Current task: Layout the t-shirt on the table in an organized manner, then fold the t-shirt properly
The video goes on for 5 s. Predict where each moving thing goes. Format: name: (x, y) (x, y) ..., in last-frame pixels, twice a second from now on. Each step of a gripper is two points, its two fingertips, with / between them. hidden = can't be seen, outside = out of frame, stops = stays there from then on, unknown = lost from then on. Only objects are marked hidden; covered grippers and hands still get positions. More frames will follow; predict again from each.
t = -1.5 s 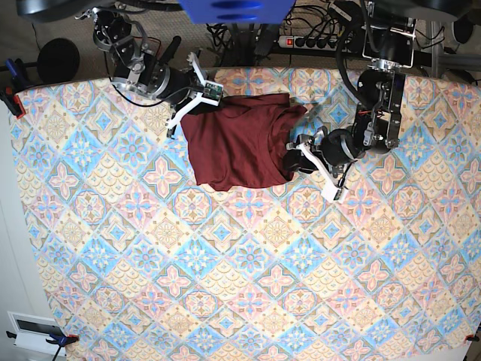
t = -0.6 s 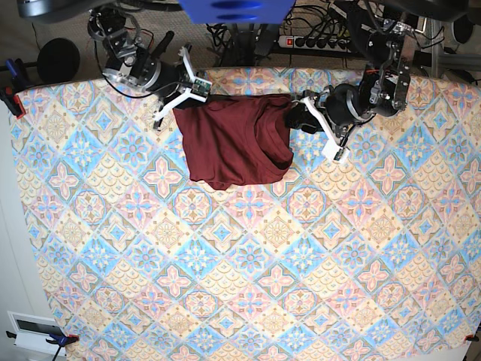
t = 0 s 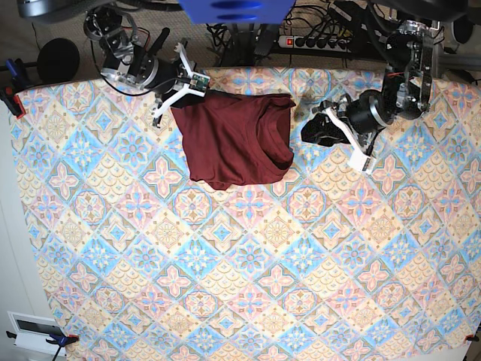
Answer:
dark red t-shirt: (235, 140) (239, 140) (242, 140) (244, 140) (245, 139) (246, 139) (240, 142) (232, 149) (227, 161) (227, 166) (226, 168)
robot's left gripper: (316, 145)/(304, 142) (267, 127)/(255, 121) (283, 125)/(270, 118) (305, 124)/(291, 120) (309, 128)/(298, 127) (282, 101)/(282, 101) (269, 112)/(268, 112) (265, 139)/(265, 139) (252, 174)/(252, 174) (271, 181)/(271, 181) (327, 169)/(326, 169)
robot's right gripper: (199, 93)/(196, 102) (201, 125)/(196, 134) (192, 129)/(189, 135) (198, 148)/(194, 154) (216, 169)/(215, 171) (215, 186)/(215, 187) (211, 181)/(211, 182) (186, 160)/(186, 161) (173, 137)/(173, 138) (168, 133)/(167, 134) (225, 149)/(224, 149)

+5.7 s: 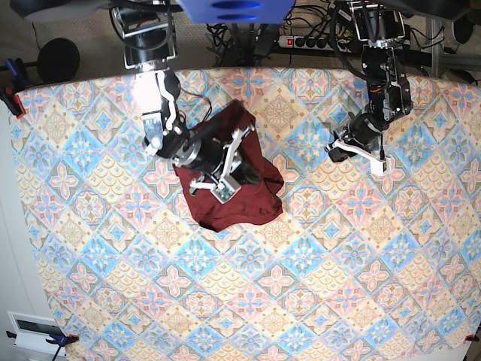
dark red t-shirt: (226, 168) (229, 169) (214, 171) (172, 179) (142, 185) (139, 185) stops
robot's left gripper: (333, 162)/(333, 162) (332, 162)/(332, 162) (332, 162)/(331, 162) (331, 169)/(331, 169) (330, 167)/(330, 167) (331, 166)/(330, 166) (333, 144)/(333, 144) (377, 74)/(377, 74) (384, 20)/(384, 20) (335, 11)/(335, 11) (305, 0)/(305, 0)
robot's right gripper: (256, 172)/(256, 173) (262, 169)/(261, 169) (252, 159)/(252, 160) (202, 175)/(202, 175) (172, 186)/(172, 186) (157, 196)/(156, 197) (129, 161)/(128, 161) (107, 74)/(107, 74) (127, 11)/(127, 11) (152, 8)/(152, 8) (175, 4)/(174, 4)

